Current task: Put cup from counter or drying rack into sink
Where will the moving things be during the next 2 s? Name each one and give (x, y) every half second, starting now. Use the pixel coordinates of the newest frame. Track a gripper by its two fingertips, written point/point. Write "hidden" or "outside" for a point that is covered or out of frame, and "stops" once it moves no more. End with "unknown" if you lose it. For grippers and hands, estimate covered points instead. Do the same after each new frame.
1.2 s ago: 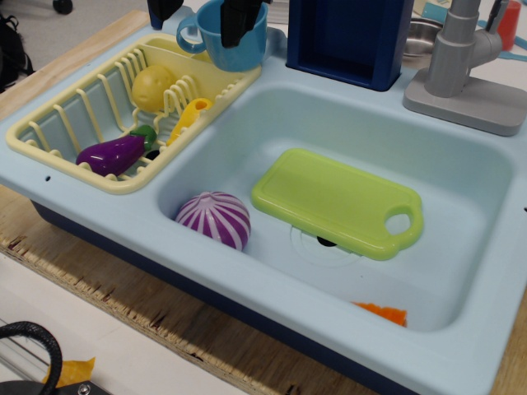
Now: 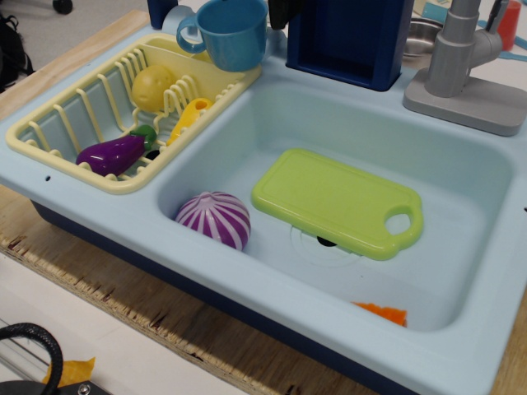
blue plastic cup: (230, 35) (232, 36) (237, 41) (249, 61) (264, 100)
black robot gripper: (278, 27)/(216, 0) (275, 59)/(229, 30) (276, 80)/(246, 55) (286, 99)/(269, 82) (305, 140)/(287, 123)

